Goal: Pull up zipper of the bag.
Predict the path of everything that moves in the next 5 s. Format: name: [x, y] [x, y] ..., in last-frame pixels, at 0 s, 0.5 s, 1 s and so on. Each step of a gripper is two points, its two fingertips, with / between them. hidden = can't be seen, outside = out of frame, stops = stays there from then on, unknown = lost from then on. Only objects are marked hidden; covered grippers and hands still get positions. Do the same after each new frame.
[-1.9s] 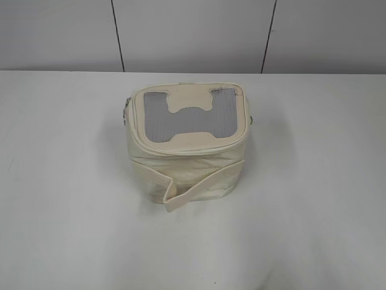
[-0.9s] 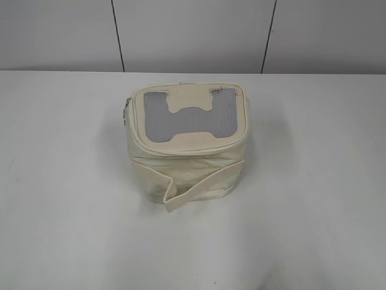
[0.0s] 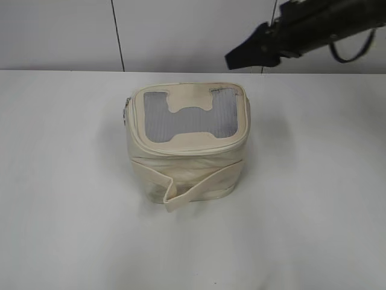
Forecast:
metal ring zipper pull: [125, 112] [125, 112] [124, 112] [124, 112] [124, 112] [124, 112] [127, 111] [116, 116] [115, 119] [117, 126] [118, 131]
robot's left gripper: outside outside outside/[13, 91] [40, 81]/[46, 78] [99, 115]/[109, 129] [118, 111]/[127, 127] [128, 122]/[132, 133] [107, 127]/[112, 138] [98, 165]/[101, 171] [117, 159]/[119, 164] [96, 138]/[108, 158]
robot's right gripper: [202, 67]/[214, 61] [148, 84]/[157, 78] [152, 96]/[153, 95] [152, 96]/[153, 96] [152, 97]/[153, 96] [152, 97]/[153, 96] [154, 96]/[155, 95] [152, 96]/[153, 95] stops

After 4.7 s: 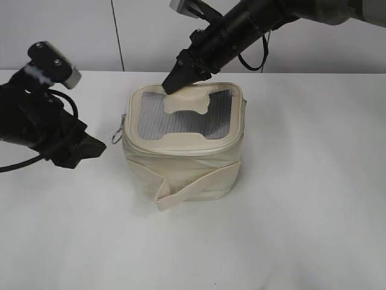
metal ring zipper pull: [118, 131] [119, 131] [116, 130] [110, 129] [115, 145] [158, 165] [176, 170] [176, 170] [176, 170] [176, 166] [180, 165]
robot's left gripper: [89, 135]/[104, 154] [105, 141]/[116, 160] [120, 135]/[127, 144] [109, 145]/[109, 145] [111, 172]/[111, 172] [187, 199]/[188, 200] [130, 157]/[144, 173] [176, 61]/[185, 68] [198, 90]/[206, 98] [198, 97]/[199, 98] [197, 97]/[198, 98]
robot's right gripper: [151, 94]/[152, 94] [151, 94]/[152, 94] [152, 94]/[153, 94] [153, 94]/[154, 94] [153, 94]/[154, 94] [153, 95]/[154, 95] [190, 65]/[203, 67] [255, 121]/[269, 120] [248, 144]/[261, 140] [235, 136]/[247, 131] [224, 135]/[230, 132]

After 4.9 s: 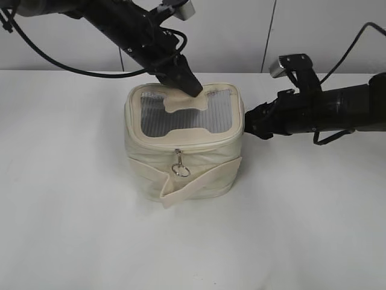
metal ring zipper pull: [245, 117] [247, 120] [258, 143] [236, 150] [214, 158] [191, 166] stops
robot's left gripper: [197, 97]/[198, 98] [197, 97]/[198, 98] [199, 96]/[200, 96] [204, 97]/[205, 97] [201, 84]/[212, 87] [164, 55]/[175, 56] outside stops
robot's right gripper: [223, 136]/[234, 131] [232, 138]/[232, 138] [253, 180]/[253, 180] [169, 205]/[169, 204] [181, 245]/[202, 232] [310, 258]/[337, 235] outside stops

